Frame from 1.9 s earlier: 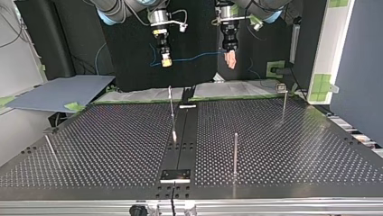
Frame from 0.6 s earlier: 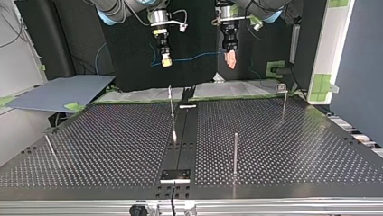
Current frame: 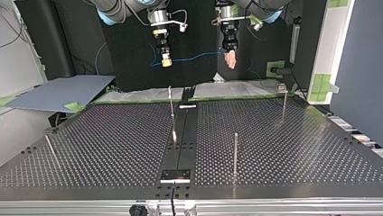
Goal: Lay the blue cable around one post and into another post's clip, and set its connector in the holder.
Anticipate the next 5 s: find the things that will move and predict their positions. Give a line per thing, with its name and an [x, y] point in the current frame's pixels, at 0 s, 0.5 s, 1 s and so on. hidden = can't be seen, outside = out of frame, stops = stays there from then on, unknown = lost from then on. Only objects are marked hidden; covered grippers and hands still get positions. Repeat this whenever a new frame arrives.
blue cable: [209, 54] [209, 54] [209, 54] [209, 54] [209, 51] [209, 48] [208, 50] [206, 53] [203, 62] [203, 78] [204, 92]
robot's left gripper: [230, 58] [230, 58] [230, 58] [230, 59] [231, 59] [228, 51] [224, 44] [220, 47] [218, 62] [220, 79] [229, 96]
robot's right gripper: [167, 62] [167, 62] [167, 62] [167, 62] [167, 62] [172, 59] [175, 53] [174, 54] [176, 68] [169, 85] [159, 102]

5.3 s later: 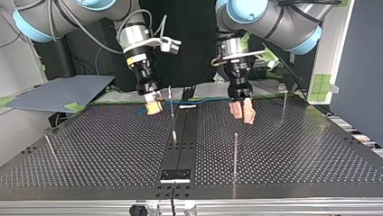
blue cable: [206, 100] [220, 113] [229, 123] [228, 132] [224, 141] [225, 151] [226, 162] [219, 158] [216, 155] [214, 156] [210, 154]
robot's left gripper: [241, 109] [275, 136] [292, 159] [276, 158] [270, 150] [263, 152] [261, 158] [253, 150] [250, 148] [250, 149] [244, 150]
robot's right gripper: [156, 106] [168, 112] [180, 115] [176, 128] [170, 146] [170, 163] [162, 184] [153, 179] [155, 164] [141, 157] [135, 140]

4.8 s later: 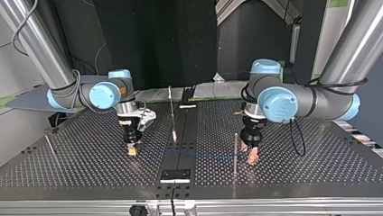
blue cable: [212, 156] [206, 150] [202, 142] [202, 134] [201, 127] [201, 122] [202, 117] stops
robot's right gripper: [135, 148] [141, 124] [144, 103] [143, 84] [143, 71] [144, 68] [144, 59] [149, 41] [146, 52] [146, 59] [142, 58]

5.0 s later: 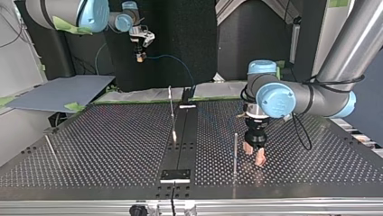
robot's left gripper: [254, 151] [254, 151] [253, 151] [252, 150] [252, 139] [252, 131] [252, 116] [263, 123] [269, 130] [259, 139] [266, 148]
robot's right gripper: [142, 58] [141, 68] [139, 78] [134, 84] [129, 93] [129, 91] [133, 87] stops

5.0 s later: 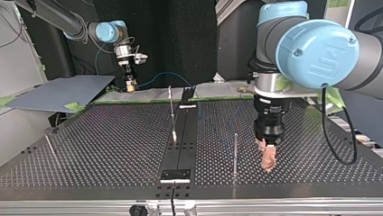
robot's left gripper: [266, 148] [267, 141] [266, 128] [266, 120] [266, 120] [266, 120] [266, 120] [263, 117] [247, 104] [222, 90] [201, 69]

